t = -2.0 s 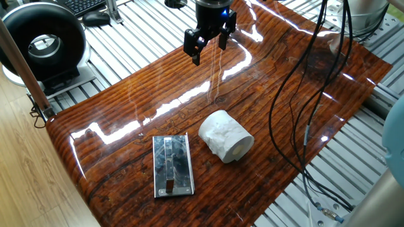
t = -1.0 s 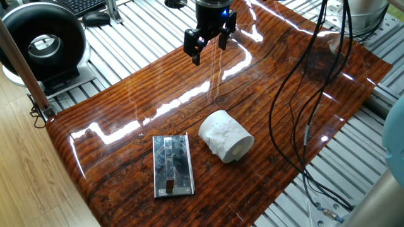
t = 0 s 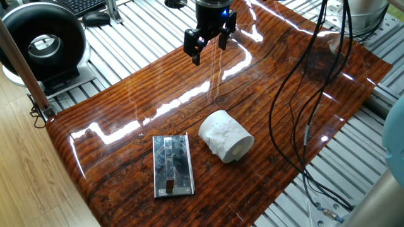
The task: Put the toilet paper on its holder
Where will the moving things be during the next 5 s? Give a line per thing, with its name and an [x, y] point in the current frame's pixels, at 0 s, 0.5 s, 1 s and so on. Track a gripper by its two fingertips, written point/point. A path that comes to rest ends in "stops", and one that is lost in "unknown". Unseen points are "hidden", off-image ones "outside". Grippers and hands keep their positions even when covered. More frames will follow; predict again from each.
gripper: [196, 64]/[220, 51] [206, 62]/[207, 62] [198, 65]/[199, 65] [197, 66]/[197, 66] [194, 66]/[202, 65] [191, 70]/[209, 65] [192, 76]/[216, 67] [195, 80]/[218, 71] [198, 81]/[220, 72] [203, 80]/[218, 74] [208, 78]/[208, 78]

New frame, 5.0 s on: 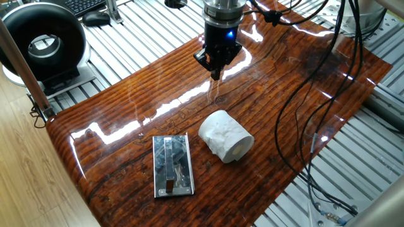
gripper: [214, 79]/[214, 79] [218, 79]/[218, 79] [226, 87]/[226, 86] [227, 95]/[227, 94] [231, 99]/[232, 99] [235, 102]/[236, 101] [233, 103]/[241, 99] [227, 109]/[245, 100] [224, 114]/[247, 102] [224, 116]/[242, 107] [224, 116]/[235, 112]

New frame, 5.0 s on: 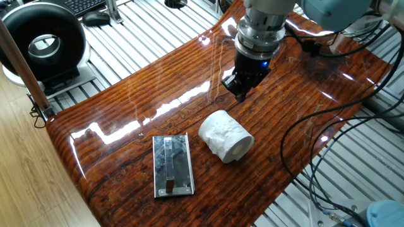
gripper: [224, 117]/[244, 107] [223, 116]/[236, 111] [231, 115]/[233, 115] [235, 113]/[235, 113] [237, 113]/[238, 113] [237, 115]/[241, 113] [226, 116]/[250, 102] [220, 118]/[244, 102] [218, 122]/[242, 106] [218, 127]/[241, 110] [217, 130]/[241, 114]

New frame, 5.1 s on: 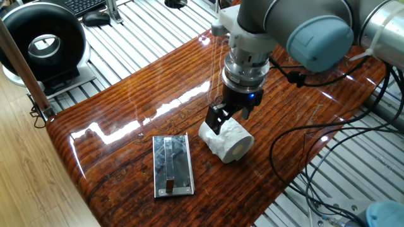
white toilet paper roll: [226, 136] [226, 136] [226, 136] [226, 136] [227, 136] [229, 135] [229, 134] [229, 129] [226, 107] [226, 107] [225, 97]
gripper: [215, 131]/[241, 119] [215, 136]/[241, 123] [216, 139]/[241, 126] [220, 141]/[244, 127] [222, 143]/[244, 129] [233, 139]/[241, 135] [235, 133]/[235, 133] [234, 122]/[234, 122] [233, 110]/[233, 109] [227, 94]/[228, 94] [232, 81]/[233, 81]

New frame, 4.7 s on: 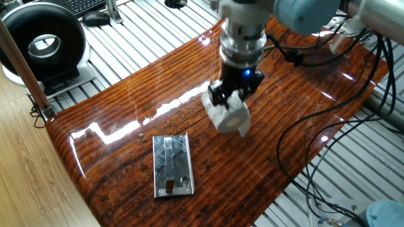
white toilet paper roll: [226, 107] [224, 90] [229, 79] [232, 75] [232, 75] [232, 75] [232, 75] [232, 75] [199, 71] [191, 71] [188, 73]
gripper: [232, 109]/[232, 109] [227, 93]/[228, 93] [233, 81]/[233, 81] [238, 77]/[238, 77] [237, 74]/[237, 74] [233, 72]/[233, 72] [224, 72]/[224, 72] [206, 71]/[206, 71] [199, 71]/[199, 71] [197, 71]/[197, 71] [193, 72]/[193, 72]

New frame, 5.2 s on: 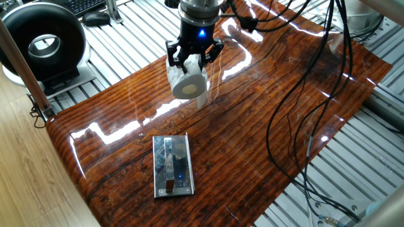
white toilet paper roll: [186, 74] [186, 74] [186, 74] [186, 74] [186, 74] [186, 74] [184, 96] [158, 89] [158, 90] [158, 91] [157, 93]
gripper: [187, 83]/[187, 83] [187, 88]/[188, 88] [190, 90]/[190, 90] [196, 93]/[196, 93] [194, 96]/[194, 95] [183, 96]/[184, 95] [168, 93]/[169, 93] [162, 87]/[162, 87] [161, 86]/[161, 86] [160, 91]/[161, 91] [159, 96]/[160, 96]

